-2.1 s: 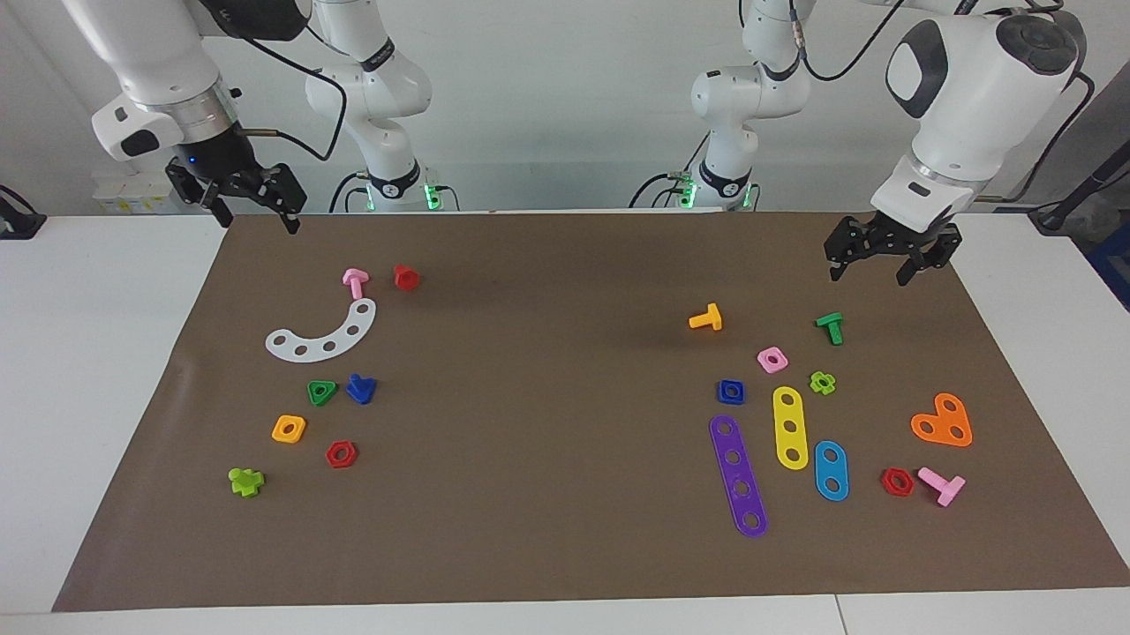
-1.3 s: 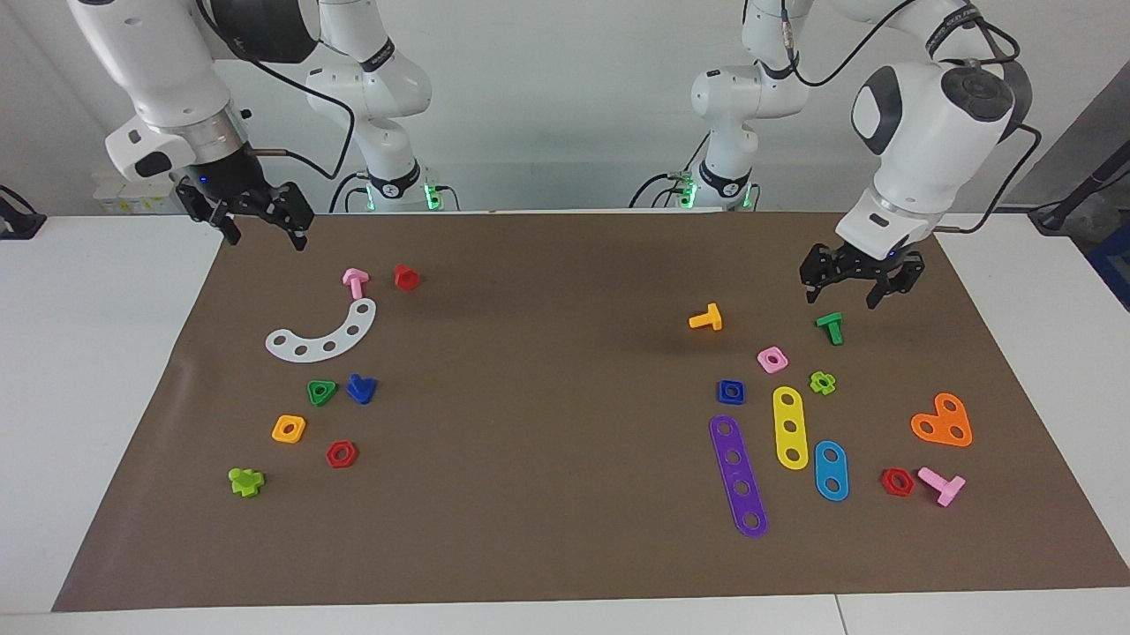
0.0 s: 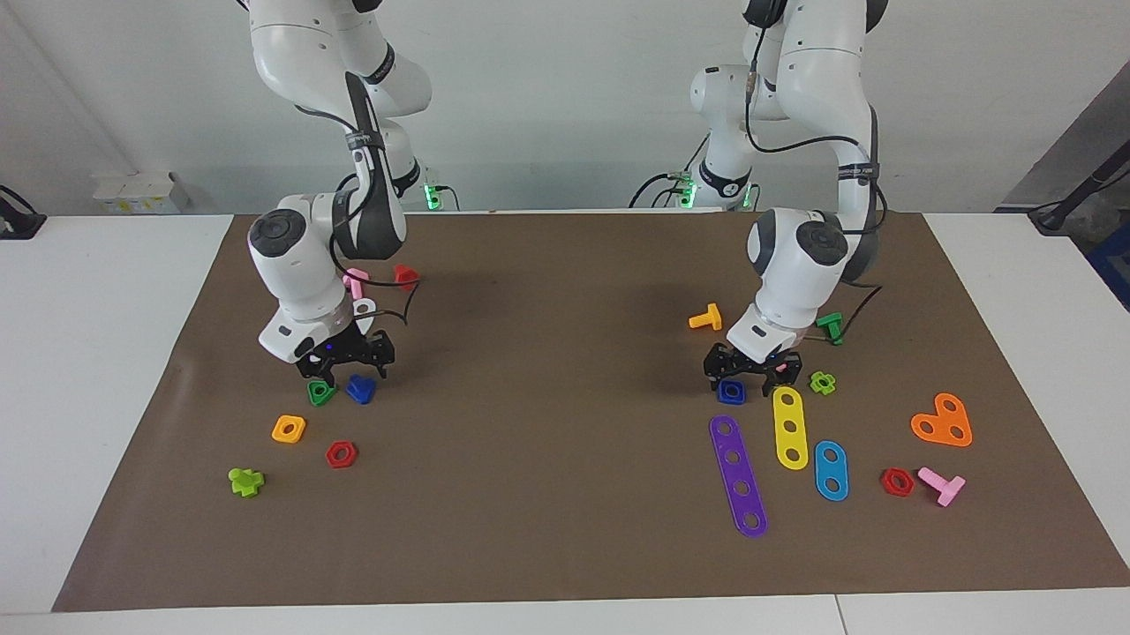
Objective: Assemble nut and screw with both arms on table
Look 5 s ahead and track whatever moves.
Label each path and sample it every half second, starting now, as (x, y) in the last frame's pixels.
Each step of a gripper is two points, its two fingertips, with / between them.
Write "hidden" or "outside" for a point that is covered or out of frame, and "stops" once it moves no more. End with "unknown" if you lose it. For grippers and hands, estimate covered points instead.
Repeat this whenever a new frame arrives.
blue screw: (360, 388) (360, 388) (360, 388) (360, 388) (361, 388) (368, 387) (457, 388) (551, 392) (581, 397) stops
blue square nut: (729, 392) (729, 392) (728, 392) (729, 394) (734, 397) (740, 400) (746, 400) (750, 401) (744, 402) (712, 399) (649, 393)
robot's left gripper: (716, 389)/(764, 394) (712, 388)/(756, 393) (711, 388)/(743, 392) (717, 390)/(740, 393) (723, 394)/(746, 397) (728, 394)/(752, 397) (732, 395)/(756, 398) (737, 396)/(762, 399) (734, 396)/(759, 399) (707, 395)/(732, 397) (628, 386)/(654, 388)
robot's right gripper: (333, 384)/(381, 376) (350, 385)/(369, 382) (351, 387)/(366, 384) (349, 389)/(364, 386) (351, 388)/(364, 386) (353, 388)/(363, 386) (445, 381)/(457, 381) (556, 388)/(567, 389) (577, 393)/(588, 394) (504, 376)/(550, 385) (321, 305)/(381, 318)

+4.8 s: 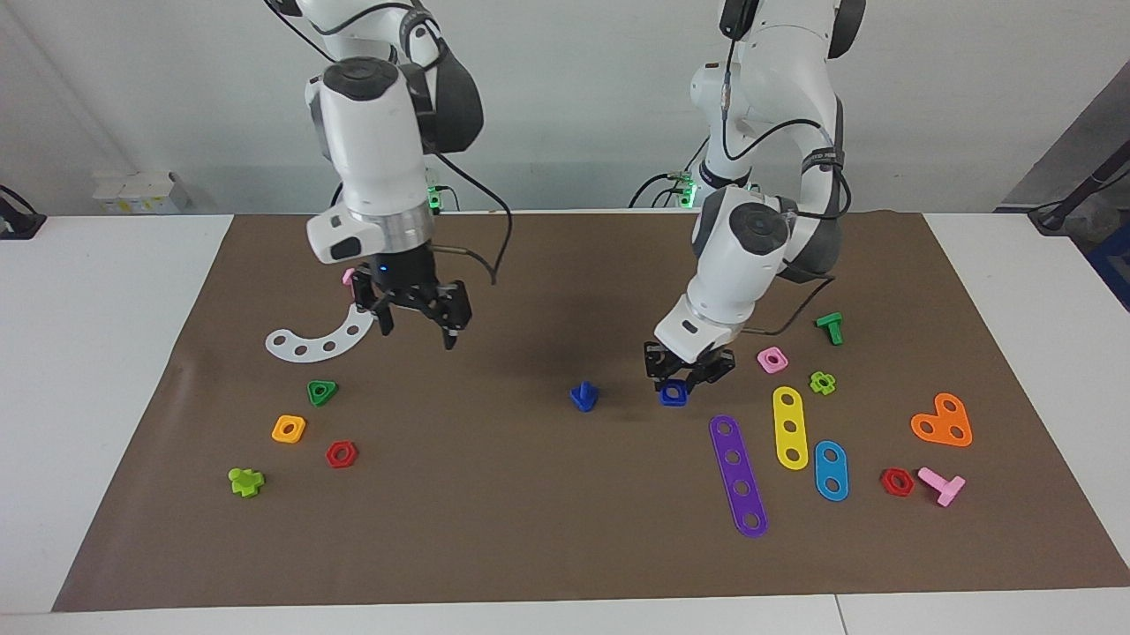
blue square nut: (673, 393) (612, 393) (594, 392) stops
robot's left gripper: (659, 388)/(684, 391) (595, 389)/(620, 391) (581, 388)/(606, 391) (576, 383)/(601, 387) (576, 381)/(600, 384) (577, 381)/(601, 384) (575, 383)/(598, 386) (575, 386)/(598, 389) (566, 385)/(607, 390) (580, 381)/(626, 385) (696, 403)/(745, 401)
robot's right gripper: (388, 332)/(446, 345) (251, 269)/(312, 281) (216, 221)/(277, 233) (224, 224)/(286, 235) (225, 225)/(286, 236) (225, 225)/(286, 237) (226, 224)/(287, 235) (227, 225)/(287, 236) (237, 226)/(297, 235) stops

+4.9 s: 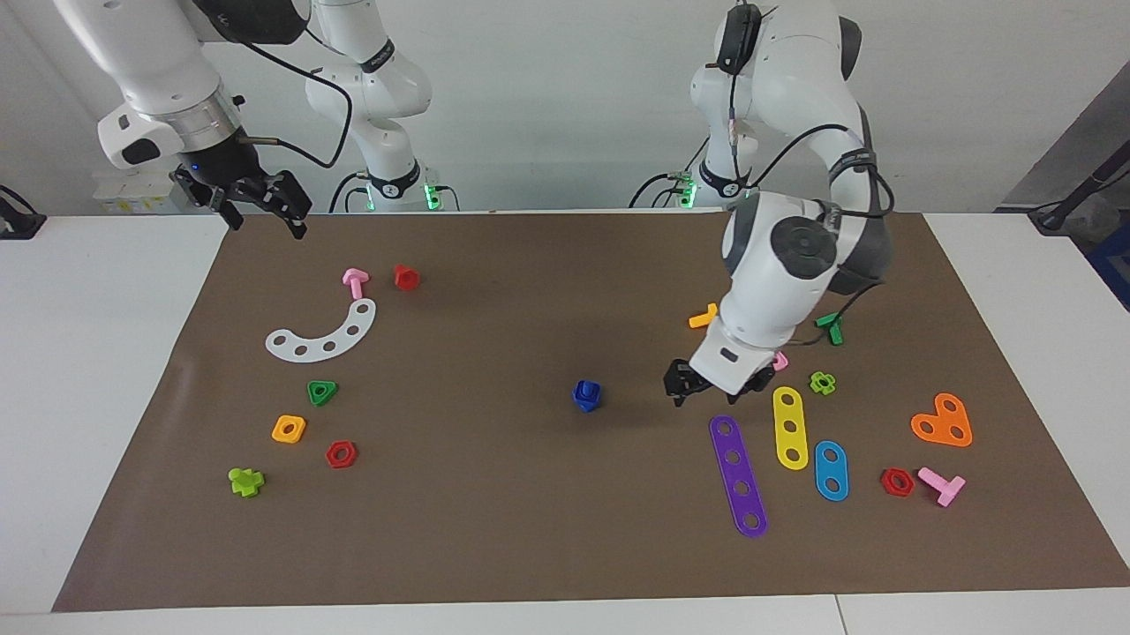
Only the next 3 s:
robot's left gripper: (679, 402)/(727, 399) (815, 375)/(866, 375) (834, 324)/(891, 325) (849, 268)/(911, 267) (846, 253)/(909, 252) stops

